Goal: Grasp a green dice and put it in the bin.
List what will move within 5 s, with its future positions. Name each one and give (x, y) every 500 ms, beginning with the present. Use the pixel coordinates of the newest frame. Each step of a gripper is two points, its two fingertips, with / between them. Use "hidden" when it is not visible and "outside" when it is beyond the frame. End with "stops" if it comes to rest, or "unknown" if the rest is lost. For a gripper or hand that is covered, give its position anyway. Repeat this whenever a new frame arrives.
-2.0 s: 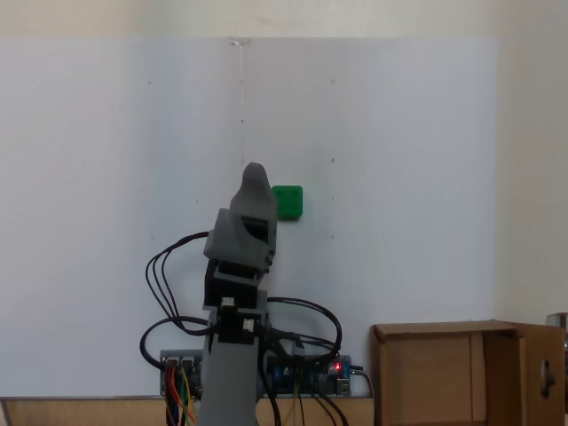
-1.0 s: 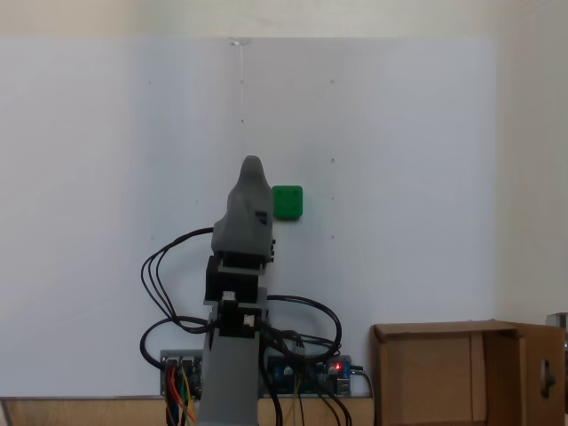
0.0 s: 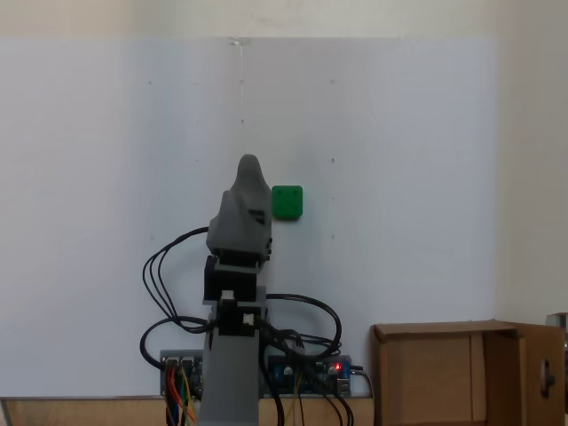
gripper: (231, 192)/(244, 171) (229, 184)/(243, 170) (230, 109)/(243, 122) (227, 99)/(230, 133) (229, 169)/(232, 220) (255, 162)/(253, 215) (274, 165)/(271, 217) (277, 165)/(274, 217) (274, 173)/(272, 222) (278, 171)/(274, 218) (285, 174)/(281, 221)

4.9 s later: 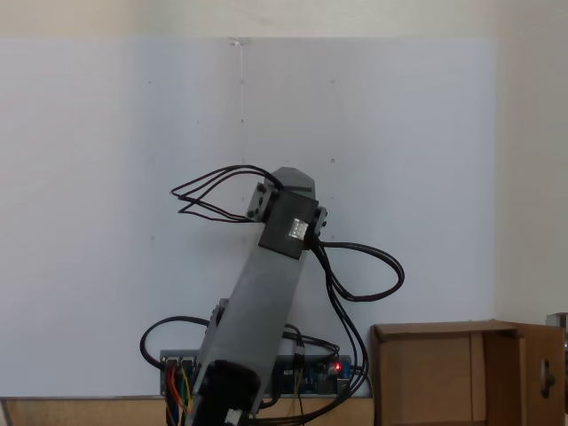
green dice: hidden hidden hidden hidden hidden hidden hidden hidden (439, 305) (444, 354) (466, 369)
gripper: (283, 173)/(280, 220) (288, 169)/(284, 216) (289, 167)/(285, 213) (287, 170)/(284, 214) (287, 177)/(284, 214) (283, 196)/(281, 217) (309, 139)/(303, 165) (381, 180)/(365, 202) (465, 297)/(439, 307) (474, 371)/(448, 374) (511, 382)/(457, 385)

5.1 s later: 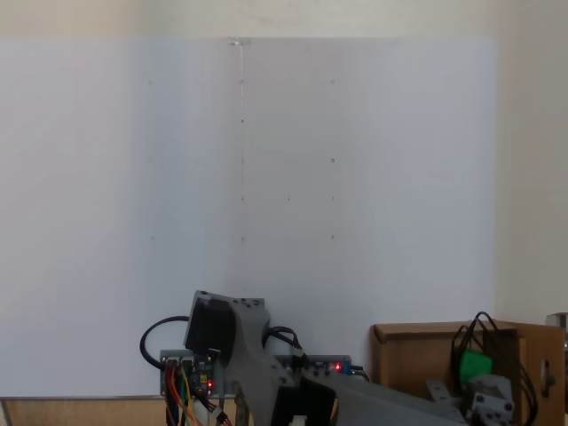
green dice: (473, 367) hidden (455, 367) stops
gripper: (514, 383)/(459, 385) outside/(545, 294) (424, 51)/(389, 100) (241, 47)/(242, 100) (264, 94)/(260, 135) (262, 100)/(261, 122) (251, 107)/(252, 119) (263, 129)/(262, 140) (255, 152)/(257, 147) (238, 188)/(243, 163) (239, 191)/(243, 168)

